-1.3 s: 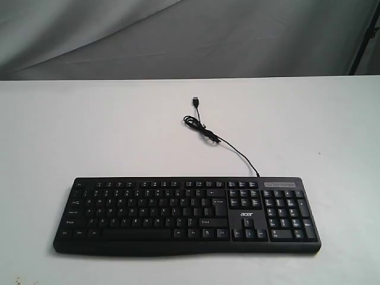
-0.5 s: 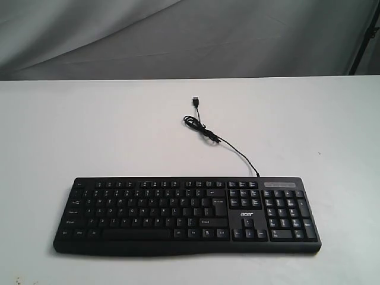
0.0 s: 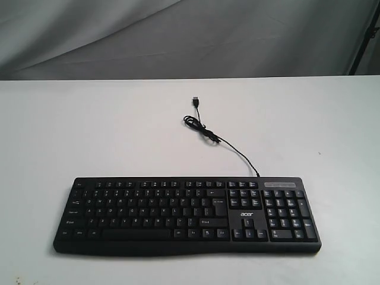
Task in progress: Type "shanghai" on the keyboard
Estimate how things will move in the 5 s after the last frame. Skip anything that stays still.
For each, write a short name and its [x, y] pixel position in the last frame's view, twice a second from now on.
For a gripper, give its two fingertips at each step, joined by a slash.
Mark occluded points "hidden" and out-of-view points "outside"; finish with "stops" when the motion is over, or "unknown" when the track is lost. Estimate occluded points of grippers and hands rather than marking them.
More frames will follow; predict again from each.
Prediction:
robot's right gripper: outside outside outside [209, 76]/[209, 76] [94, 181]/[94, 181] [92, 203]/[92, 203] [91, 211]/[91, 211] [95, 203]/[95, 203] [140, 202]/[140, 202] [139, 206]/[139, 206] [137, 207]/[137, 207]

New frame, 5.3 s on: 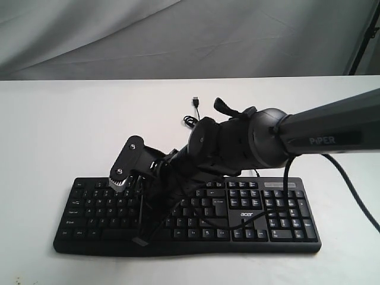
robot's right gripper: [137, 210]/[137, 210] [137, 211]/[137, 211] [81, 195]/[81, 195] [80, 208]/[80, 208] [84, 213]/[84, 213] [114, 200]/[114, 200] [145, 210]/[145, 210] [142, 218]/[142, 218] [141, 218]/[141, 218] [127, 208]/[127, 208] [128, 209]/[128, 209]

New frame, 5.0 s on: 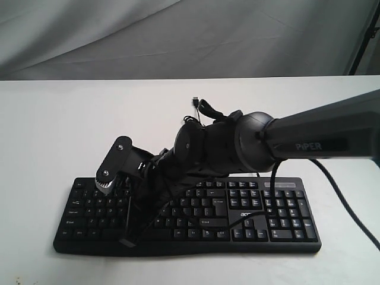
robot's right gripper: [128, 209]/[128, 209] [130, 211]/[130, 211] [127, 204]/[127, 204] [135, 205]/[135, 205] [136, 207]/[136, 207] [139, 210]/[139, 210] [138, 210]/[138, 210] [85, 200]/[85, 200] [78, 209]/[78, 209] [81, 212]/[81, 212] [82, 214]/[82, 214]

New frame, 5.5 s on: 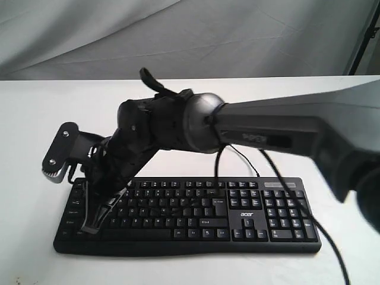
robot's right gripper: [90, 199]/[90, 199] [149, 198]/[149, 198] [157, 199]/[157, 199] [157, 201]/[157, 201] [158, 203]/[158, 203] [160, 204]/[160, 204] [157, 190]/[157, 190] [176, 112]/[176, 112] [199, 30]/[199, 30] outside outside

